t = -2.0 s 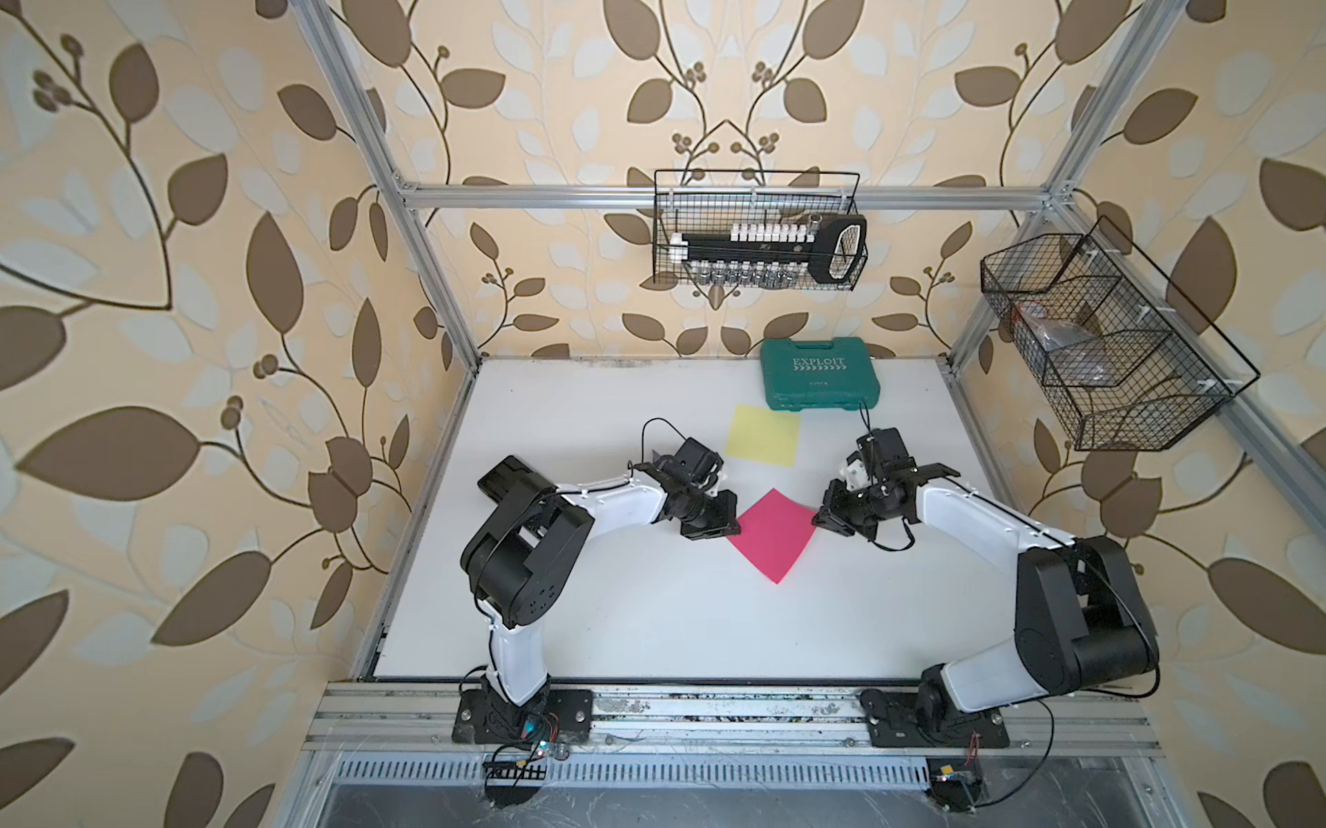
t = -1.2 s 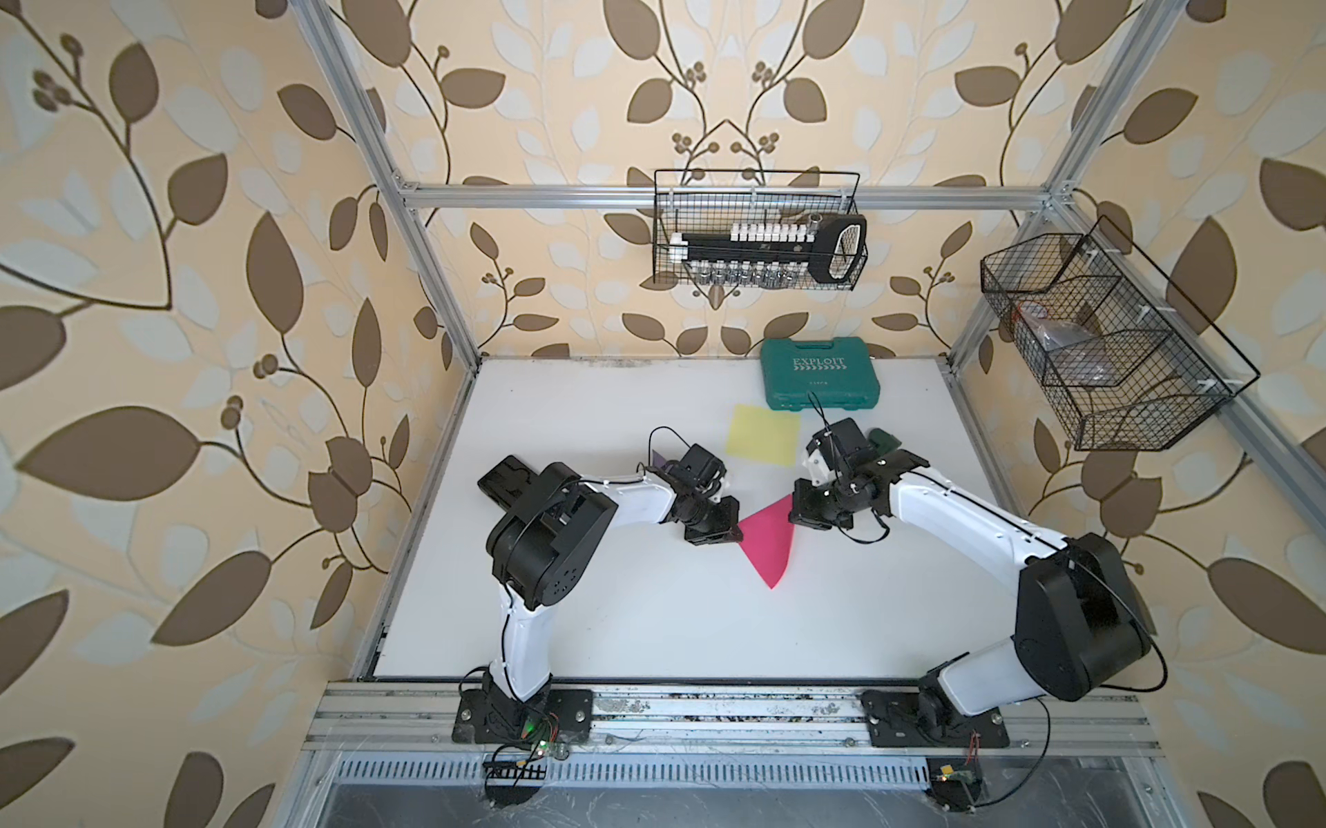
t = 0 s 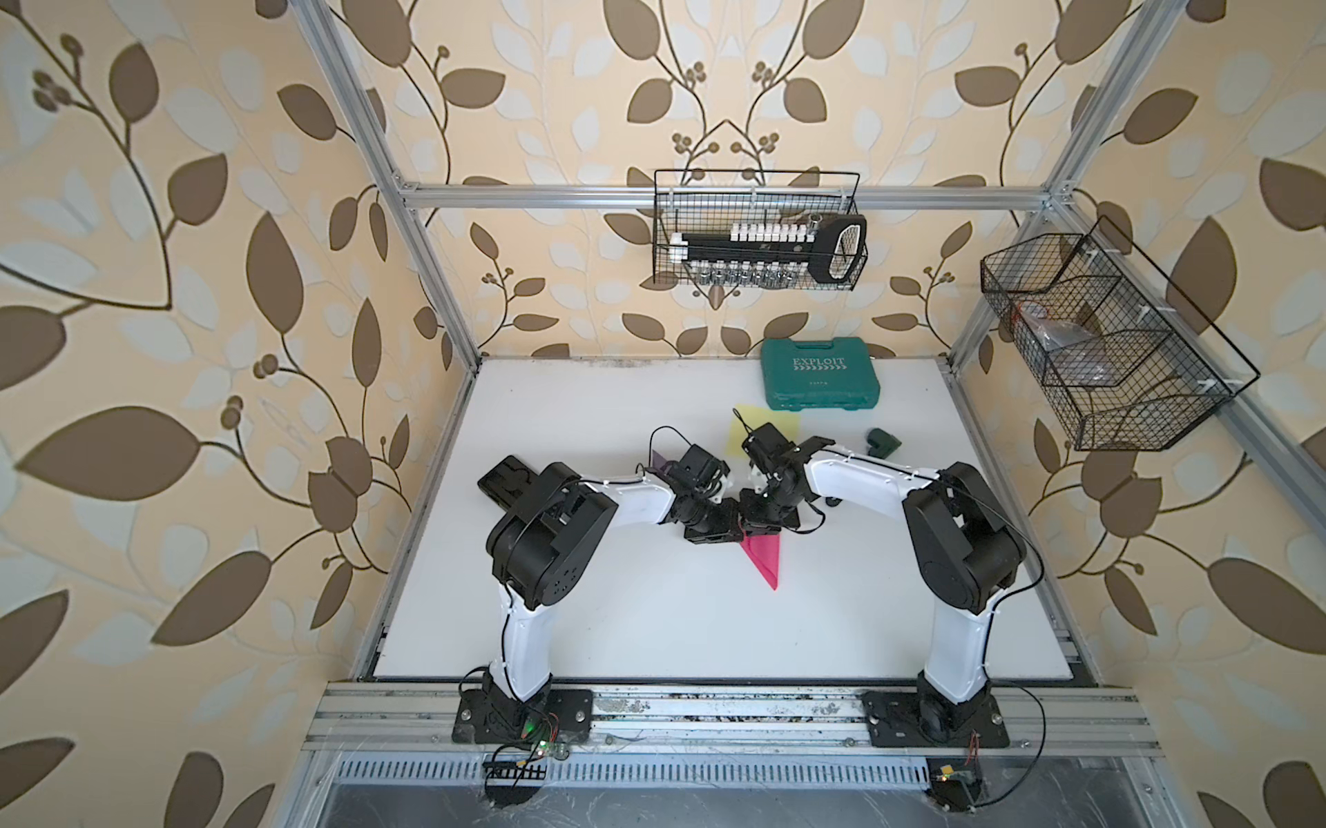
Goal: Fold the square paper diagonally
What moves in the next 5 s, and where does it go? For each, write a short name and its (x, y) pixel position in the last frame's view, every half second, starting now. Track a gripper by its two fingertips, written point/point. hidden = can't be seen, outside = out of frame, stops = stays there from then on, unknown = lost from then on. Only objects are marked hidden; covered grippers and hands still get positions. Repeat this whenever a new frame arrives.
robot's right gripper: (748, 533)/(749, 533) (744, 528)/(745, 528) (739, 527)/(745, 529) (729, 521)/(747, 525) (729, 522)/(744, 525) (731, 523)/(742, 526) (729, 523)/(741, 526) (729, 523)/(740, 526) (726, 519)/(740, 523) (727, 490)/(744, 496) (761, 510)/(782, 519)

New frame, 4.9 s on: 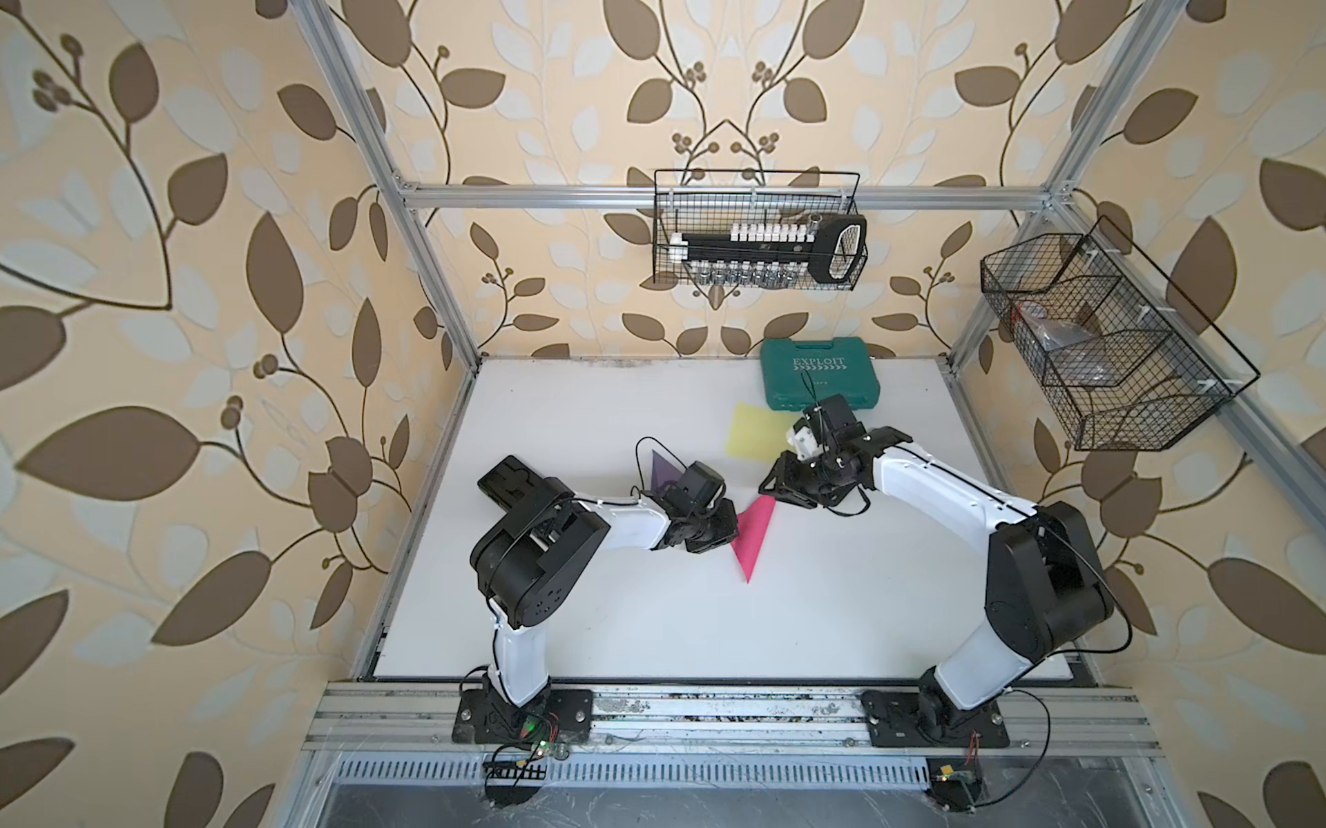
robot's left gripper: (734, 532)/(735, 532) (735, 532)/(735, 532) (735, 532)/(735, 532) (735, 532)/(735, 532) (714, 530)/(730, 525) (707, 531)/(722, 525) (712, 531)/(725, 525) (710, 536)/(713, 535) (704, 544)/(705, 544) (715, 535)/(715, 534) (714, 534)/(715, 534)
robot's right gripper: (760, 491)/(775, 498) (754, 517)/(773, 526) (750, 521)/(770, 531) (753, 529)/(765, 534) stops

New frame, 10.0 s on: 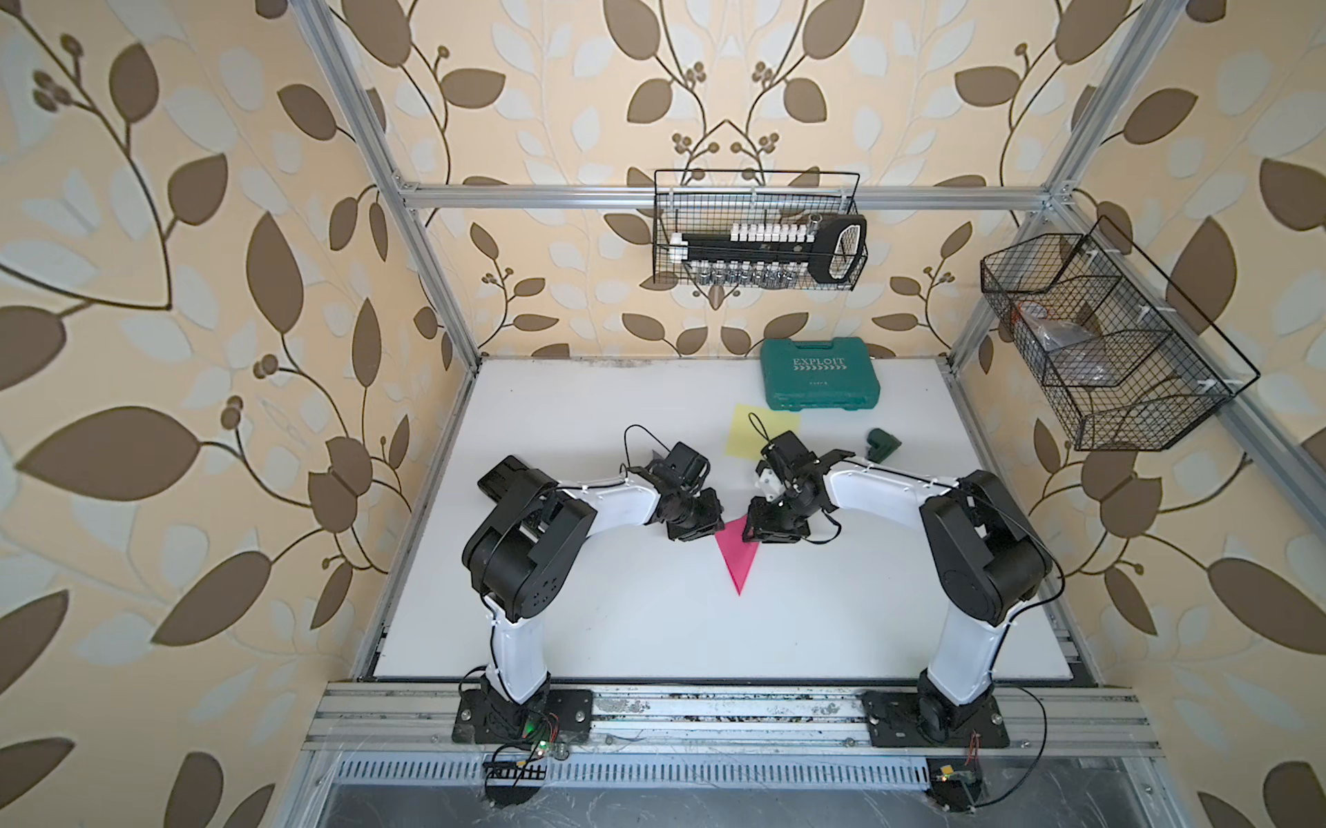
robot's right gripper: (745, 539)/(762, 541) (745, 539)/(762, 541) (745, 539)/(762, 541) (745, 539)/(762, 541) (745, 539)/(762, 541) (748, 531)/(771, 533) (762, 516)/(763, 516) (751, 527)/(752, 526) (750, 532)/(750, 532) (753, 540)/(754, 540) (757, 546)/(757, 546)

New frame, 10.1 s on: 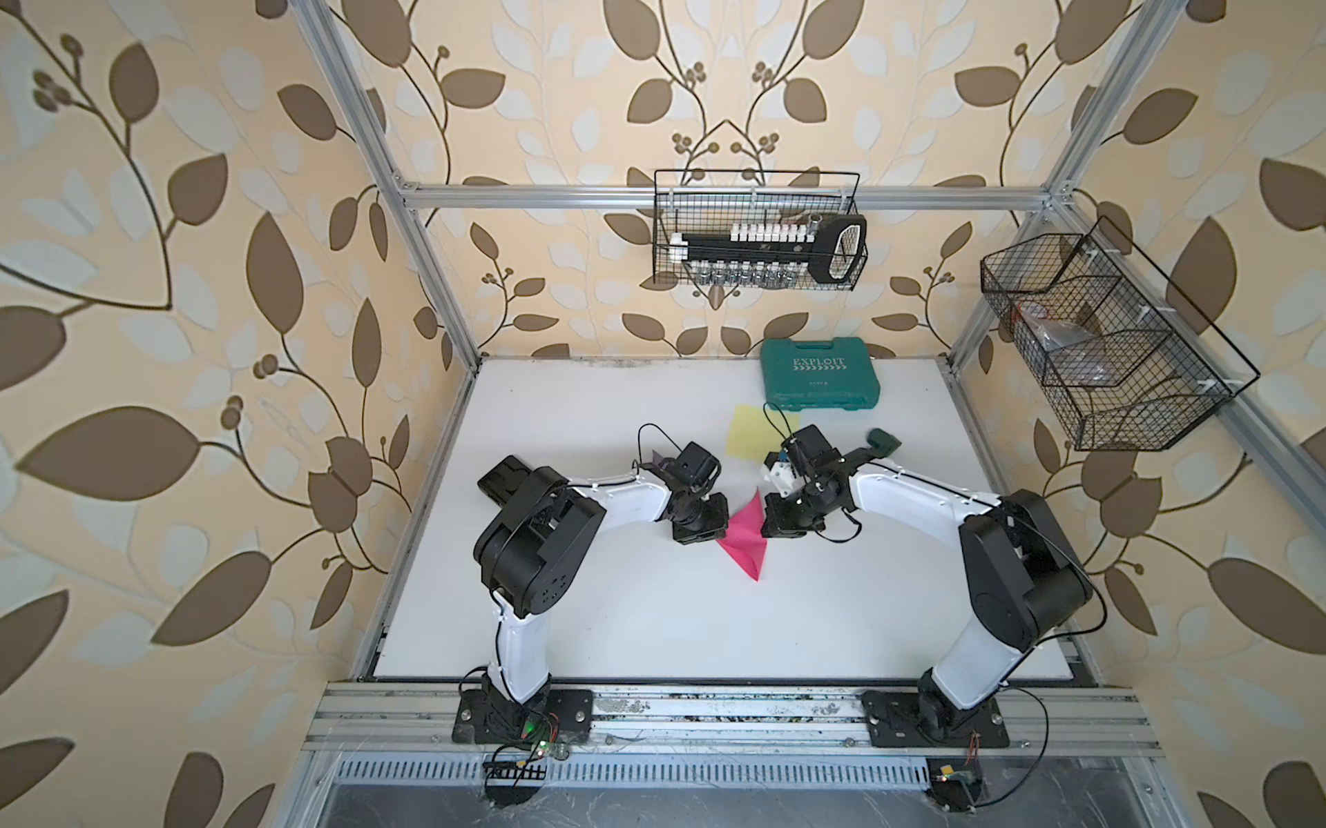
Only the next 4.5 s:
robot's right gripper: (763, 534)/(764, 534) (756, 540)/(756, 540) (759, 547)/(759, 547) (774, 550)/(775, 550) (758, 546)/(759, 546) (756, 553)/(757, 554) (766, 556)/(767, 556) (774, 551)/(774, 552) (756, 559)/(756, 559) (756, 566)/(756, 566)

